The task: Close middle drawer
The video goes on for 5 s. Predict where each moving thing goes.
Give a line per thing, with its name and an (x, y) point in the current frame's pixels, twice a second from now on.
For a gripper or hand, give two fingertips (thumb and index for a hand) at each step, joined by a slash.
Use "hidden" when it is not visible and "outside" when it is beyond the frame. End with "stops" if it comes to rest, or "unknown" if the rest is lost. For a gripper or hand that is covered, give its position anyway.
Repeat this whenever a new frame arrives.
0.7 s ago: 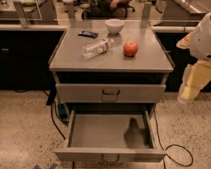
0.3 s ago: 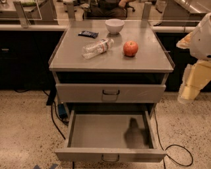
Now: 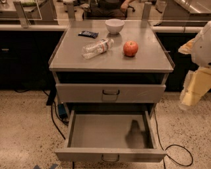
robot gripper: (179, 50)/(184, 107) (175, 72)/(176, 130) (169, 90)/(166, 146) (164, 106)/(159, 159) (154, 124)/(147, 168) (146, 130)/(138, 168) (140, 138)/(135, 164) (135, 148)/(134, 156) (131, 158)/(131, 161) (126, 167)/(127, 168) (124, 166)/(125, 167)
human hand on the right: (121, 9)/(123, 12) outside outside (113, 17)/(115, 20) (112, 17)/(114, 20) (110, 17)/(112, 20) (110, 17)/(112, 20) (111, 17)/(113, 20) (111, 17)/(113, 20) (110, 12)/(110, 16) (111, 8)/(109, 12)

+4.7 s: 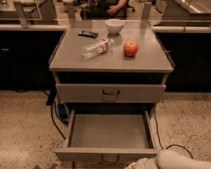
grey drawer with metal handle: (110, 134) (110, 132) (110, 130) (110, 128) (110, 126) (110, 123) (110, 120) (110, 117) (110, 114) (110, 109) (110, 107)
robot gripper: (125, 168)/(126, 168) (124, 165)/(124, 166) (122, 161)/(122, 163) (121, 157)/(122, 160) (122, 152)/(122, 155) (122, 147)/(123, 150) (123, 142)/(123, 144) (123, 136)/(124, 139) (123, 131)/(123, 134) (123, 124)/(123, 126) (123, 121)/(123, 123)
human hand on the left: outside outside outside (80, 2)/(77, 4) (80, 2)/(77, 4) (80, 2)/(77, 4) (83, 2)/(80, 4) (85, 2)/(83, 3) (86, 2)/(84, 4) outside outside
human hand on the right: (110, 7)/(107, 12) (112, 8)/(110, 12) (115, 8)/(112, 12) (117, 7)/(116, 11) (121, 4)/(121, 7) (123, 2)/(124, 4) outside outside outside outside outside

